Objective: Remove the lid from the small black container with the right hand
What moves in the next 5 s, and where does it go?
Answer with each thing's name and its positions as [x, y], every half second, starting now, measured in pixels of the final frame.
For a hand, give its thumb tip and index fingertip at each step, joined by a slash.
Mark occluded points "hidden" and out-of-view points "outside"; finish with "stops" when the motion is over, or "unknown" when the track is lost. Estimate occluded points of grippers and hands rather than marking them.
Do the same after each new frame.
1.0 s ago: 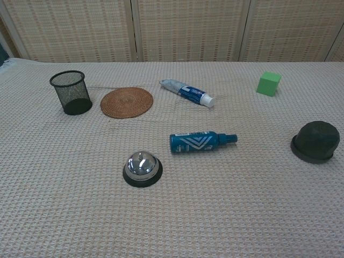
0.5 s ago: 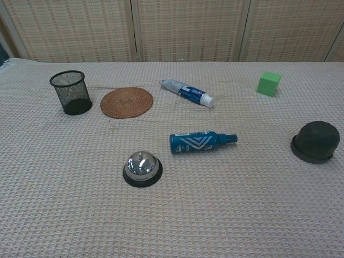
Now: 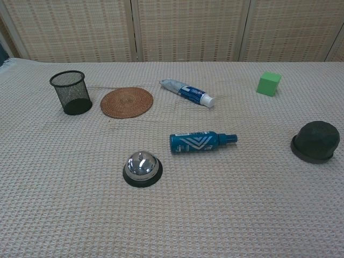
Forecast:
black dome-shaped lid: [317, 140] [317, 140] [317, 140] [316, 140] [318, 139] [320, 128] [322, 103] [331, 89] [332, 84] [326, 76] [331, 134]
round black container base: [312, 148] [312, 148] [312, 148] [312, 148] [314, 148] [315, 135] [317, 110] [326, 97] [327, 92] [318, 84] [326, 143]
right robot hand: outside [341, 140]/[312, 100] [327, 156]/[289, 116] [324, 158]/[288, 121] [324, 156]/[291, 126] [323, 147]/[296, 121] [323, 125]/[298, 93] [329, 113]/[308, 76] [329, 108]/[310, 71] [320, 103]/[302, 62] [332, 154]/[307, 128]

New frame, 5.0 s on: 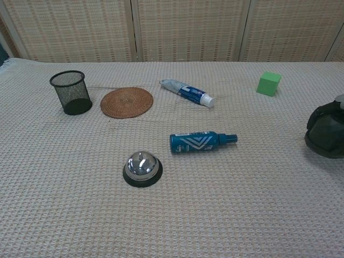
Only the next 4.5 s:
black dome-shaped lid: [331, 134] [322, 137] [321, 140] [323, 144] [321, 147] [321, 146] [327, 143] [341, 138] hidden hidden
round black container base: [326, 143] [317, 145] [316, 149] [318, 153] [317, 155] [317, 154] [317, 153] [315, 152] stops
right robot hand: [332, 154]/[307, 128] [324, 156]/[298, 131] [325, 159]/[297, 130] [331, 158]/[298, 119] [334, 155]/[299, 114] [334, 154]/[306, 120] [333, 152]/[311, 127] outside outside outside

